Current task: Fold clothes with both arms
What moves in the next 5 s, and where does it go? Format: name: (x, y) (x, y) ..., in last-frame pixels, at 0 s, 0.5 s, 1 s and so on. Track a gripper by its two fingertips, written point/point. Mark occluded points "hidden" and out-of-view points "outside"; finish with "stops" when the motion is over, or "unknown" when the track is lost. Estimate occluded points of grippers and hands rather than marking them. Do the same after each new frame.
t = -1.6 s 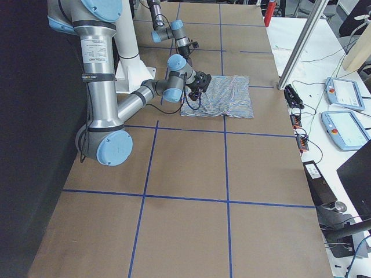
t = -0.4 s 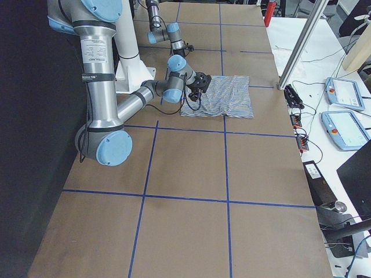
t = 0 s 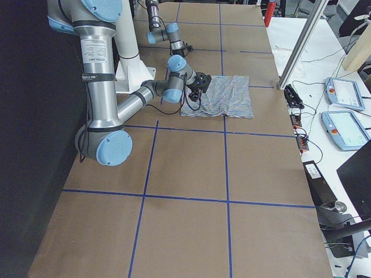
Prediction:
robot's right gripper: (206, 86)/(200, 100) (207, 86)/(201, 100) (206, 86)/(200, 100) (204, 87)/(197, 99) (196, 88)/(189, 97) (192, 94)/(185, 101) (192, 97)/(185, 104) stops

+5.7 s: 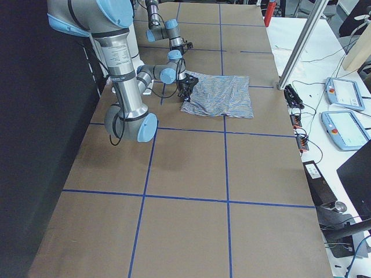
striped shirt: (218, 95) (216, 93) (206, 89) (193, 84) (195, 85) (198, 86) (201, 86) stops
robot's left gripper: (184, 75)/(184, 75) (183, 73)/(183, 73) (176, 54)/(176, 54) (175, 46)/(175, 46) (195, 48)/(195, 48) (209, 56)/(209, 56) (214, 64)/(215, 65) (215, 67)/(215, 67) (216, 65)/(216, 67) (218, 57)/(218, 61) (218, 56)/(217, 61)
robot's right gripper: (190, 101)/(189, 102) (190, 97)/(190, 97) (184, 78)/(184, 78) (178, 74)/(178, 74) (187, 77)/(187, 77) (199, 82)/(198, 82) (209, 88)/(209, 88) (216, 93)/(216, 93) (219, 92)/(217, 95) (217, 80)/(213, 89) (196, 74)/(192, 84)

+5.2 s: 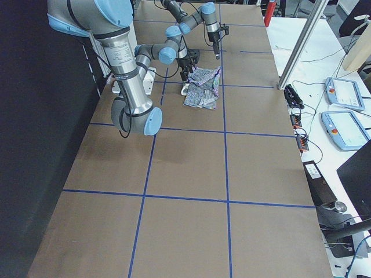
striped shirt: (202, 87) (202, 87) (202, 87) (204, 88) (206, 89) (208, 90) stops
robot's right gripper: (191, 74)/(188, 83) (187, 80)/(185, 87) (187, 81)/(186, 88) (189, 83)/(188, 89) (195, 86)/(195, 87) (201, 93)/(201, 94) (205, 98)/(204, 99) (211, 86)/(210, 95) (210, 80)/(210, 90) (205, 73)/(206, 81) (199, 71)/(205, 77)

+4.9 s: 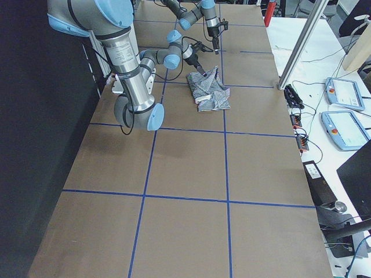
robot's right gripper: (201, 69)/(206, 76) (197, 79)/(204, 81) (197, 82)/(205, 82) (196, 83)/(204, 83) (195, 83)/(203, 83) (197, 85)/(202, 85) (203, 86)/(204, 86) (216, 84)/(216, 84) (229, 87)/(230, 87) (229, 89)/(232, 89) (229, 79)/(239, 82)

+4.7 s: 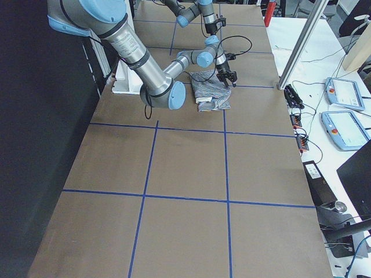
robot's left gripper: (216, 49)/(215, 53) (215, 48)/(214, 51) (212, 36)/(210, 41) (224, 16)/(219, 22) (225, 9)/(221, 15) (222, 1)/(220, 6) outside outside outside outside outside
robot's right gripper: (228, 87)/(234, 87) (232, 73)/(242, 78) (241, 79)/(250, 87) (250, 112)/(259, 124) (231, 162)/(239, 179) (206, 187)/(208, 208) (197, 178)/(196, 198) (196, 175)/(197, 194) (194, 179)/(194, 198) (192, 180)/(193, 199) (192, 180)/(192, 200)

